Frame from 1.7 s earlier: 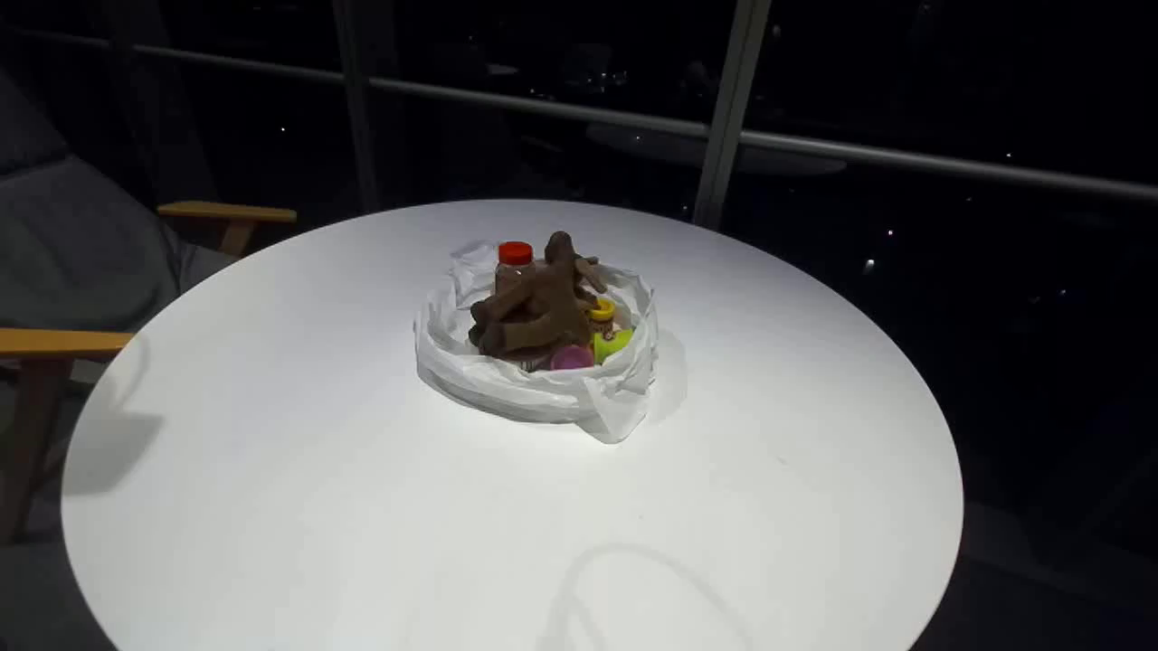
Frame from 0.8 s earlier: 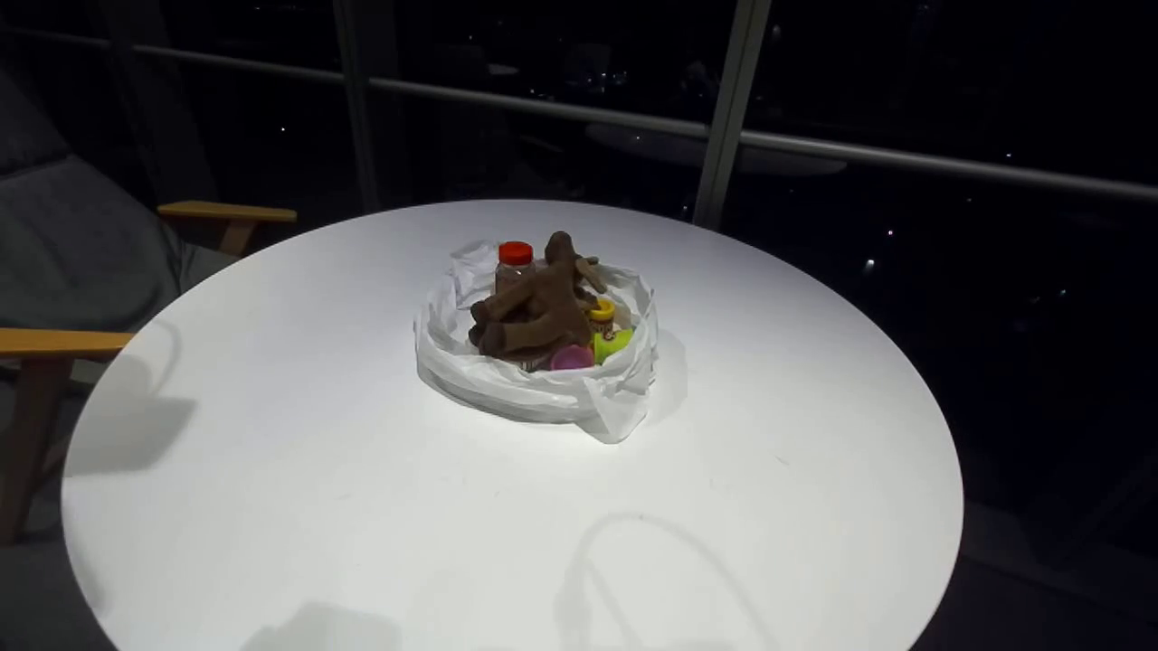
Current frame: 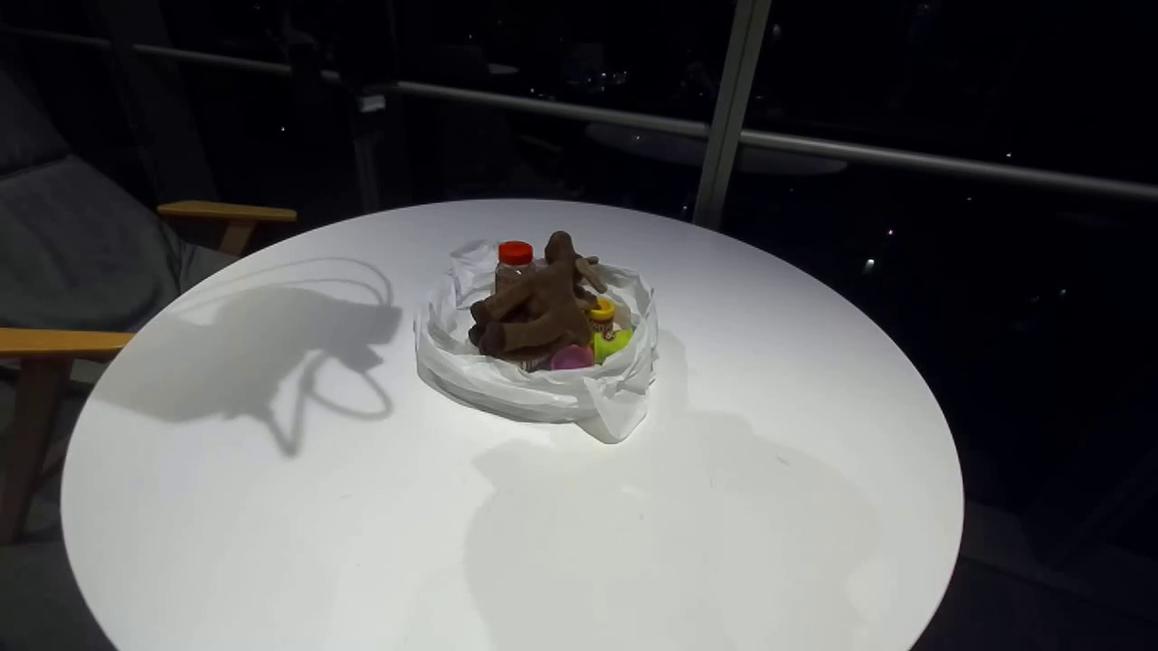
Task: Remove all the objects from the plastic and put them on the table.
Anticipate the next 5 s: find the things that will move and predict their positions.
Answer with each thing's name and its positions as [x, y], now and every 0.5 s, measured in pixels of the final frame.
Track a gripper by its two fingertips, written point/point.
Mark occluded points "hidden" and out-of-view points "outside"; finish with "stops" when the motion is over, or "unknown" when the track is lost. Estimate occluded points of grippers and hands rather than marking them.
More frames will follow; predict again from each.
brown plush moose: [537, 304] [537, 304] [537, 306] [537, 308] [537, 312] [535, 308] [506, 244] [319, 201] [294, 248] [315, 311] [318, 309]
gripper: [371, 136]/[317, 103] [498, 217]/[449, 191] [534, 268]/[489, 244] [573, 283]/[529, 261] [566, 312]/[541, 300] [551, 294]/[550, 293] [529, 220]/[529, 220] [342, 164]/[342, 164] [207, 227]/[207, 227] [285, 242]/[267, 229] [391, 201]/[356, 178]

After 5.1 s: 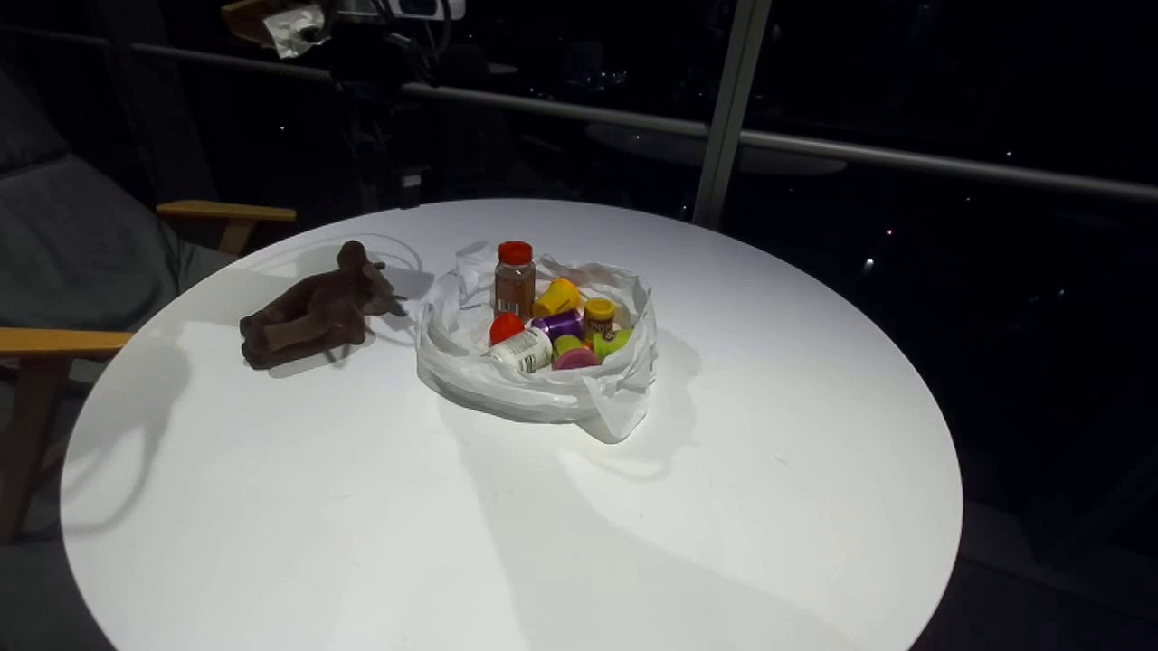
spice jar with red lid: [516, 284] [516, 284] [516, 284] [516, 284] [516, 284] [516, 284] [516, 284] [516, 284] [518, 284] [474, 283] [389, 291]
gripper: [408, 205]/[372, 183] [494, 205]/[443, 195] [513, 213]/[458, 200] [509, 228]/[453, 210] [508, 230]/[452, 211] [510, 239]/[455, 223] [535, 247]/[483, 231] [541, 269]/[499, 257] [537, 273]/[513, 266] [507, 256]/[483, 247] [408, 277]/[386, 267]

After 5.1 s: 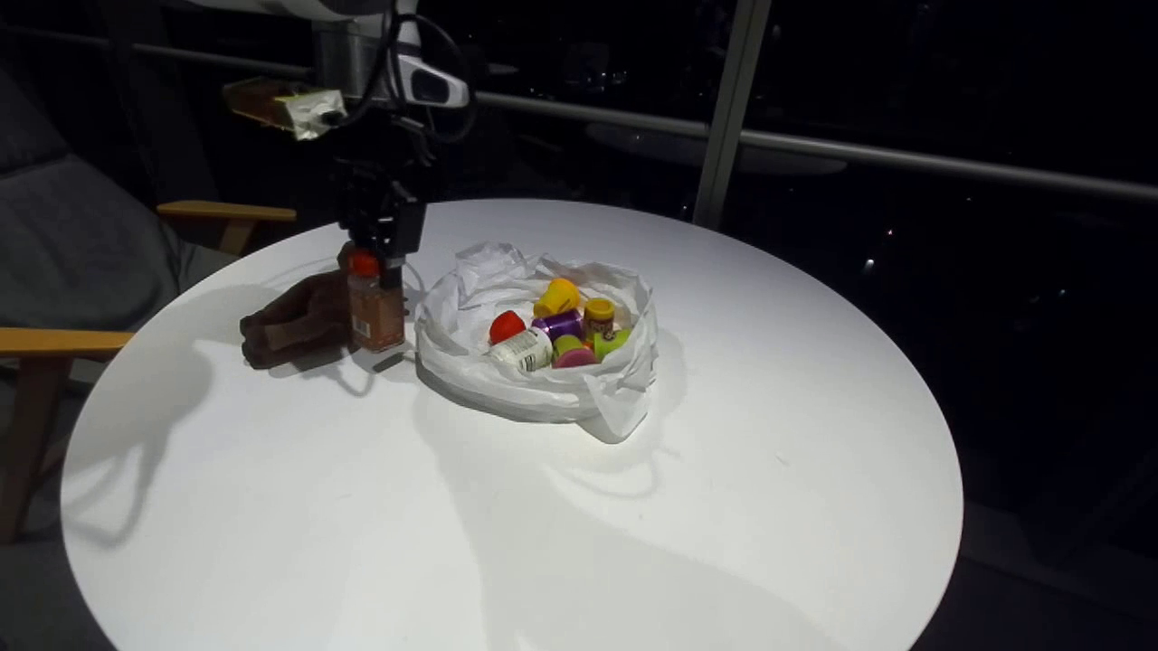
spice jar with red lid: [374, 300] [329, 331] stops
gripper: [392, 287]/[371, 275] [342, 314]/[324, 302] [350, 328]/[319, 303] [402, 251]/[366, 228] [510, 206]/[465, 193] [539, 292]/[488, 286] [578, 282]/[526, 279] [581, 305]/[526, 305] [587, 318]/[559, 315] [599, 322]/[558, 313] [596, 315]/[544, 299]

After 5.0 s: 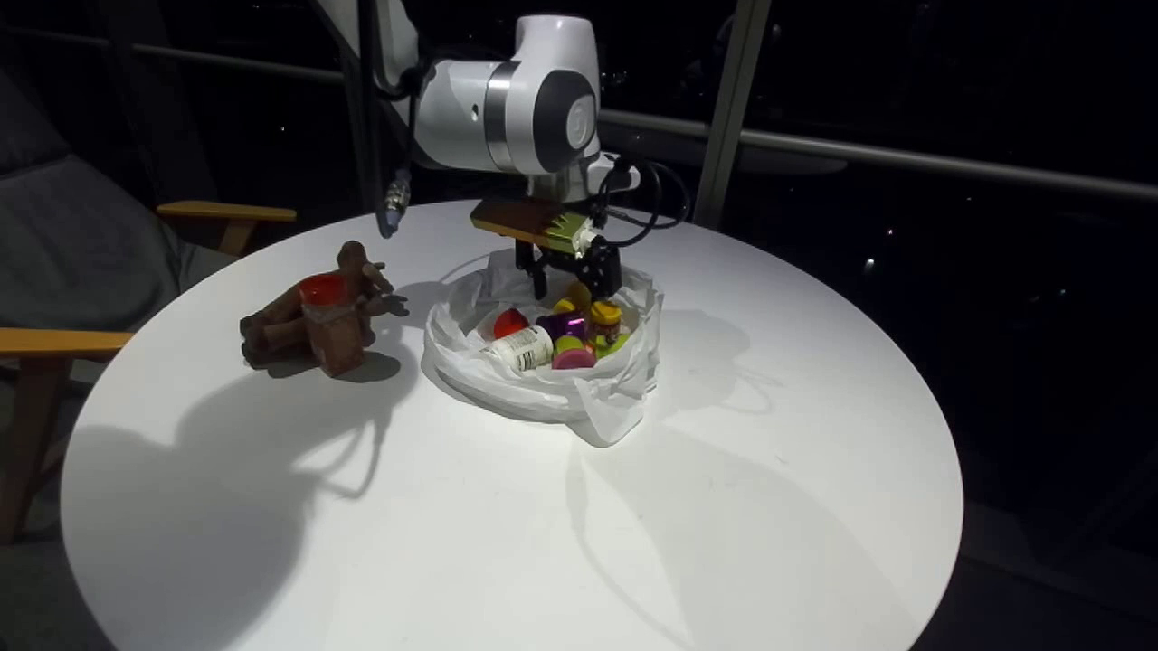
yellow tub with yellow lid: [574, 304] [574, 304] [574, 303] [574, 302] [575, 302] [572, 302] [569, 301] [568, 296] [545, 287] [480, 279] [374, 279]
gripper: [596, 315]/[544, 299] [598, 300]/[547, 280] [585, 307]/[545, 290] [597, 308]/[564, 295] [603, 299]/[551, 279] [599, 310]/[549, 290] [579, 317]/[558, 309] [579, 311]/[560, 303] [553, 303]/[535, 294] [498, 287]/[484, 276] [365, 292]/[351, 279]

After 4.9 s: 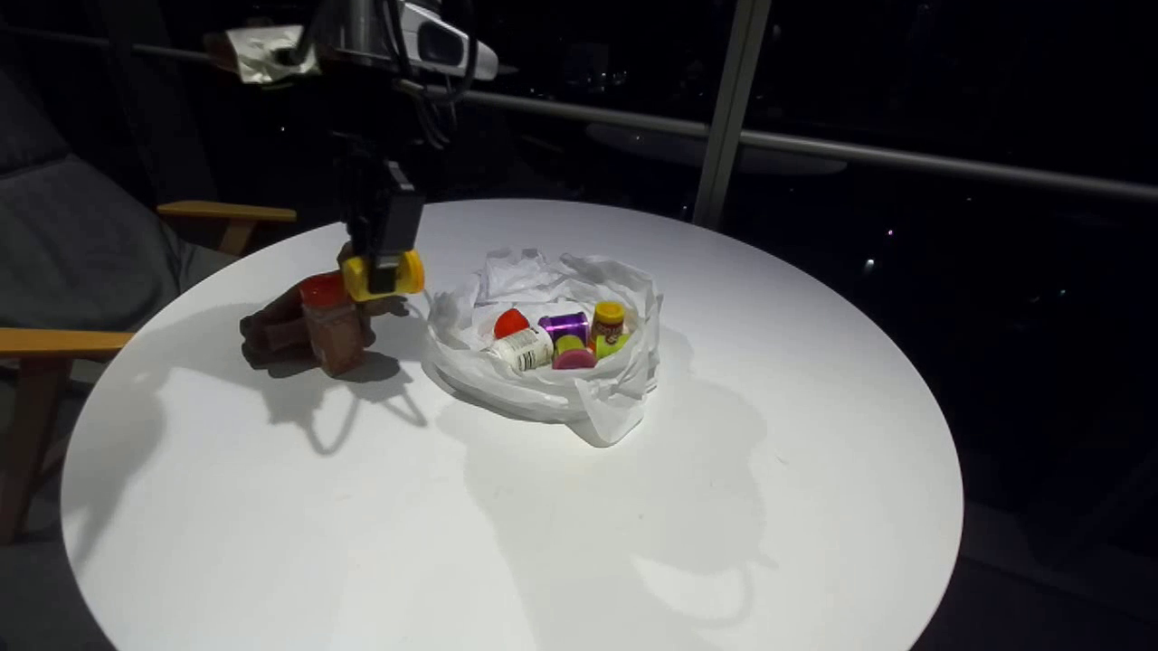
yellow tub with yellow lid: [384, 275] [321, 310] [356, 371] stops
gripper: [384, 291]/[370, 279] [318, 328]/[306, 313] [352, 384]/[341, 369] [364, 379]/[339, 343] [363, 372]/[334, 330] [375, 355]/[345, 315] [441, 244]/[403, 219] [508, 237]/[470, 215] [562, 295]/[528, 268] [583, 320]/[557, 287] [620, 313]/[595, 279]

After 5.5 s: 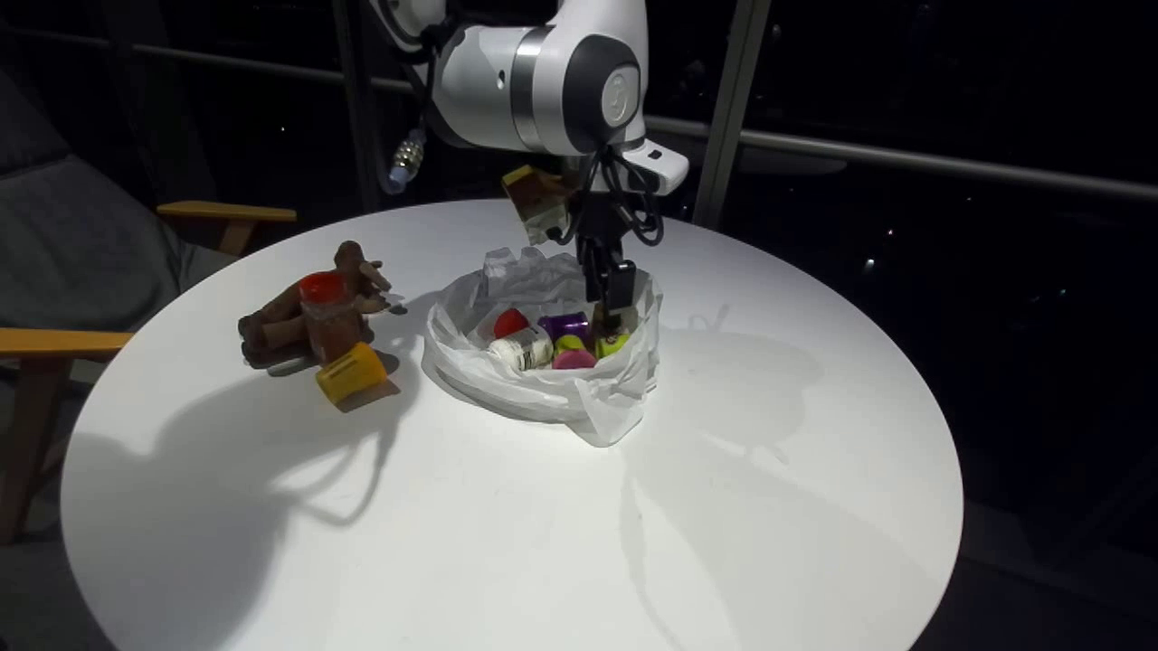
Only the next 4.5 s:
Play-Doh tub with orange lid: [608, 325] [611, 324] [616, 274] [541, 305] [414, 418] [385, 427] stops
gripper: [613, 327]/[595, 302] [618, 327]/[609, 313] [628, 273]/[618, 260] [560, 286]/[549, 272] [424, 404]/[411, 385] [394, 421]/[376, 396] [459, 305]/[427, 255] [500, 218]/[476, 175] [546, 289]/[527, 250] [556, 326]/[543, 286]

